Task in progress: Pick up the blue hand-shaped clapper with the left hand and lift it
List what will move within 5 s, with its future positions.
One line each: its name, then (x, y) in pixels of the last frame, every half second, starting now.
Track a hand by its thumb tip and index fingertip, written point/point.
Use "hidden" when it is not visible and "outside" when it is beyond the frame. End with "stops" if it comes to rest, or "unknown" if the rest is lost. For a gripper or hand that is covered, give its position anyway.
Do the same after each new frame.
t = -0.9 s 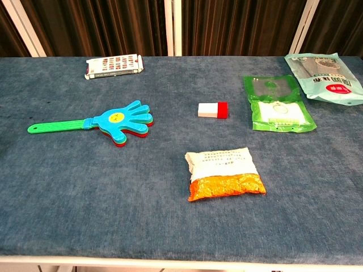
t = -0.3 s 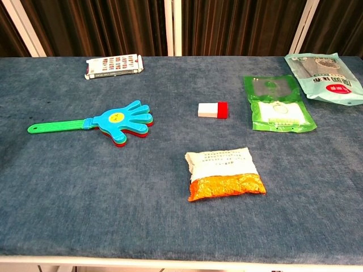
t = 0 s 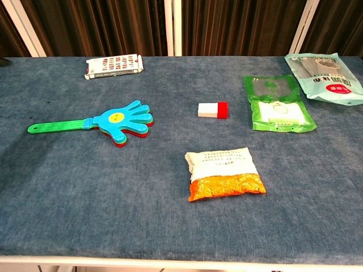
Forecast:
blue hand-shaped clapper: (105, 122) (105, 122) (105, 122) (105, 122) (105, 112) (102, 109) (86, 70) (64, 35) (19, 47) hidden hidden
left robot hand: (0, 108)/(12, 62) (63, 134)/(76, 86) (85, 137)/(95, 105) (88, 130)/(93, 116) (85, 116)/(90, 104) (82, 116)/(86, 104) (78, 109)/(77, 69) (67, 80)/(52, 47) outside (10, 12)/(1, 2) (27, 46)/(21, 29)

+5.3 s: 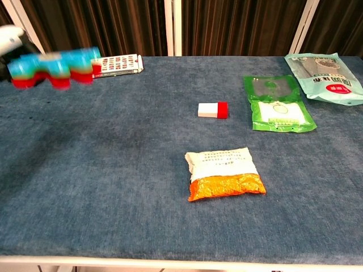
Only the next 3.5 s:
blue hand-shaped clapper: (52, 67) (0, 82) (31, 75) (40, 78) hidden (39, 35) (72, 79) (86, 61)
left robot hand: (43, 79)/(41, 56) outside (8, 80)/(8, 56) (18, 80)/(17, 58) outside (31, 55)/(28, 33) (54, 91)/(59, 69) (73, 76)/(64, 54)

